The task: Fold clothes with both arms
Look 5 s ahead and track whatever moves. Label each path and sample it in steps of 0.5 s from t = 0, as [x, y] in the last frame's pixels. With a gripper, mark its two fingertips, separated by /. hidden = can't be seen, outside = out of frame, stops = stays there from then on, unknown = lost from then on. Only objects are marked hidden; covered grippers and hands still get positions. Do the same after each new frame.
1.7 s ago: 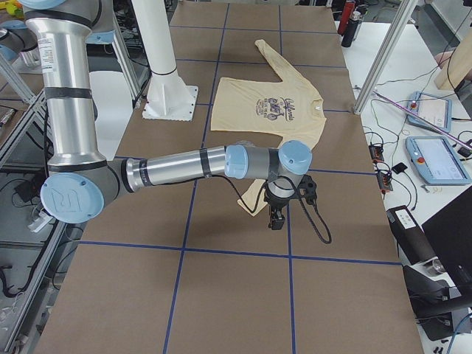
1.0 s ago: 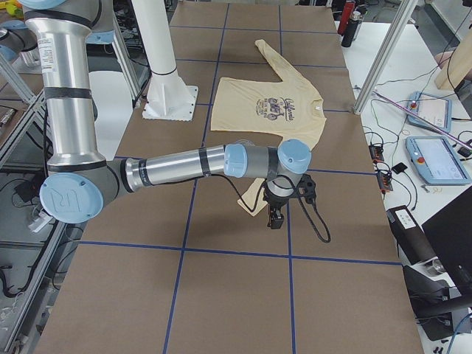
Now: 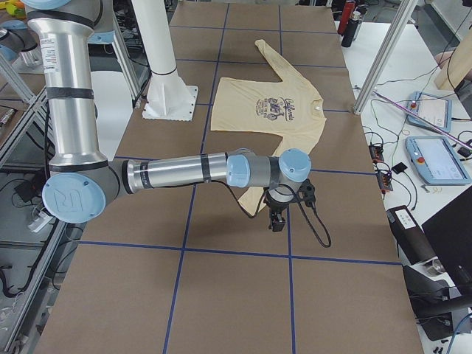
robot's right gripper: [266, 203]/[272, 227] [270, 199]/[273, 221] [265, 199]/[265, 220] [261, 202]/[259, 222] [257, 204]/[256, 223] [256, 209]/[256, 219] [257, 212]/[257, 212] [254, 204]/[254, 204] [265, 176]/[265, 177] [281, 135]/[281, 135] [290, 111]/[290, 111]

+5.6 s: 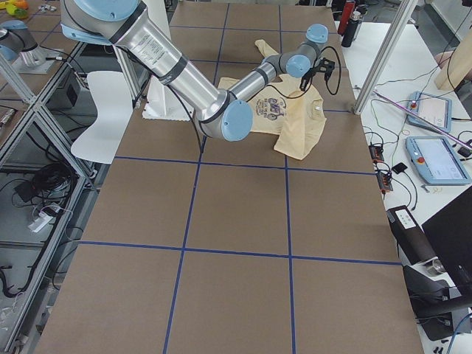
robot's left gripper: outside outside outside outside outside outside outside outside/[264, 3] [268, 13]/[264, 18] [271, 26]/[268, 31] [265, 34]/[262, 38]
robot's right gripper: [302, 90]/[302, 90] [300, 80]/[300, 80] [296, 72]/[296, 72] [294, 68]/[294, 68] [293, 70]/[293, 70] [295, 71]/[295, 71] [296, 65]/[294, 72] [296, 62]/[292, 76] [291, 84]/[286, 99] [287, 92]/[281, 108] [287, 92]/[281, 108]

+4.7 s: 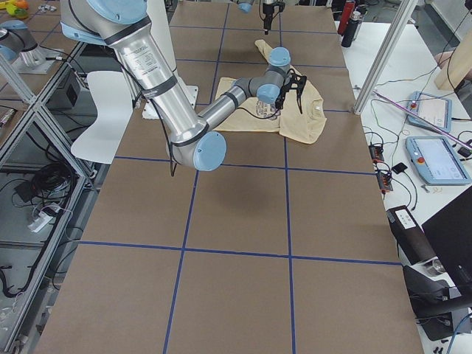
robot's left gripper: [269, 30]/[266, 34] [264, 35]/[262, 38] [265, 37]/[263, 40] [265, 38]/[263, 40] stops
robot's right gripper: [287, 92]/[281, 108] [287, 92]/[281, 108] [286, 92]/[280, 108] [284, 92]/[279, 108] [286, 96]/[280, 112] [291, 108]/[285, 126] [293, 120]/[287, 139] stops

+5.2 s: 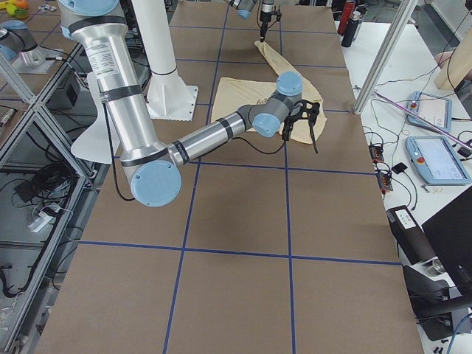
robot's left gripper: [262, 40]/[261, 42] [262, 40]/[261, 42] [262, 41]/[262, 41] [262, 41]/[262, 41] [265, 38]/[263, 41] [265, 38]/[264, 41] [265, 38]/[263, 41] [263, 40]/[262, 43] [262, 42]/[261, 43] [261, 41]/[261, 41] [272, 42]/[272, 42]

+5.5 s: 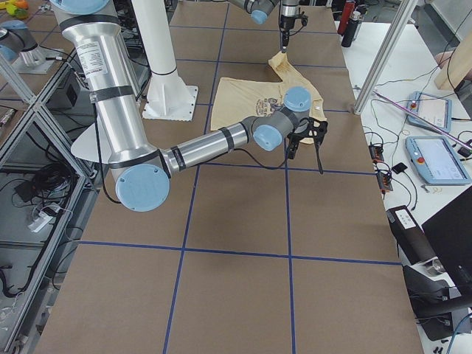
robot's left gripper: [283, 54]/[283, 54] [284, 61]/[284, 61] [290, 74]/[290, 74] [295, 84]/[295, 84] [299, 93]/[299, 93] [301, 100]/[301, 100] [302, 102]/[302, 104] [295, 92]/[297, 95] [275, 71]/[276, 72] [266, 59]/[267, 61] [262, 54]/[262, 56]
robot's right gripper: [299, 137]/[292, 156] [302, 146]/[296, 165] [307, 153]/[300, 173] [308, 154]/[302, 174] [308, 155]/[302, 174] [309, 154]/[302, 174] [308, 153]/[302, 173] [301, 145]/[292, 164] [276, 134]/[266, 151] [250, 122]/[239, 136] [228, 118]/[216, 130]

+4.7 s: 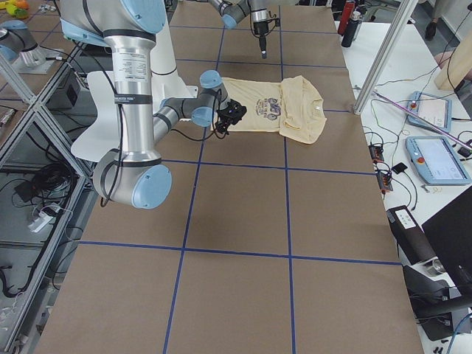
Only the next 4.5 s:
robot's right gripper: [240, 120]/[228, 133] [226, 117]/[214, 128] [219, 120]/[207, 130] [216, 123]/[205, 131] [217, 123]/[206, 131] [217, 123]/[207, 131] [217, 124]/[207, 132] [217, 123]/[208, 131] [216, 125]/[211, 129] [215, 125]/[215, 125]

